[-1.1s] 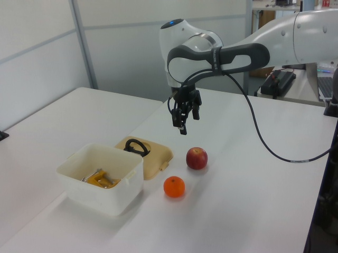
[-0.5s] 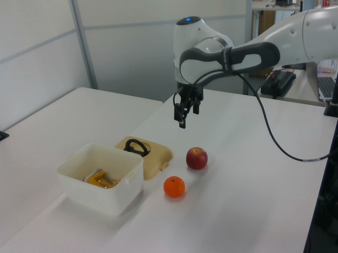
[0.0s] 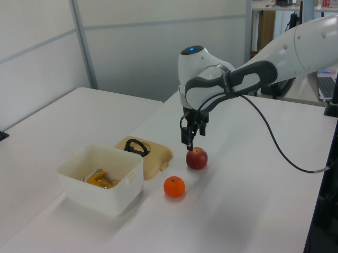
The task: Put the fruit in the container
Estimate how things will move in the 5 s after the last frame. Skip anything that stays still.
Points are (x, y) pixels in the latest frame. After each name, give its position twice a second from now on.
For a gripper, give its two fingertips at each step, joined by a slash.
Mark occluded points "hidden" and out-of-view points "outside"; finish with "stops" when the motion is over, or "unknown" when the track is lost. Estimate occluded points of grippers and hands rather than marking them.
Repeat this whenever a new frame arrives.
red apple: (196, 158) (198, 158) (199, 156) (176, 133) (142, 137) (122, 159) (125, 176) stops
orange: (174, 187) (174, 187) (174, 187) (174, 187) (174, 187) (174, 187) (174, 187) (174, 187) (174, 187) (173, 183) (165, 161)
gripper: (203, 135)/(191, 149) (206, 143)/(195, 157) (206, 149)/(197, 162) (186, 129)/(174, 138) (146, 132)/(131, 140) (134, 141)/(116, 151) (169, 149)/(155, 163) (182, 160)/(171, 176) (182, 173)/(173, 191) (180, 180)/(173, 195) (173, 156)/(164, 170)

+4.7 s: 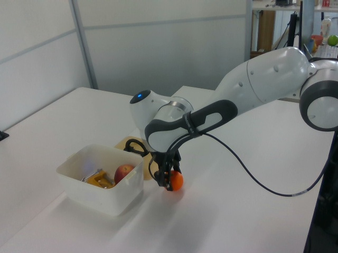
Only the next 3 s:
orange: (173, 181) (159, 145) (134, 157) hidden hidden hidden hidden
gripper: (179, 175)/(171, 190) (166, 141)/(155, 153) (140, 131)/(127, 141) (134, 138)/(116, 149) (172, 129)/(161, 144) (188, 121)/(178, 136) (189, 121)/(179, 136)

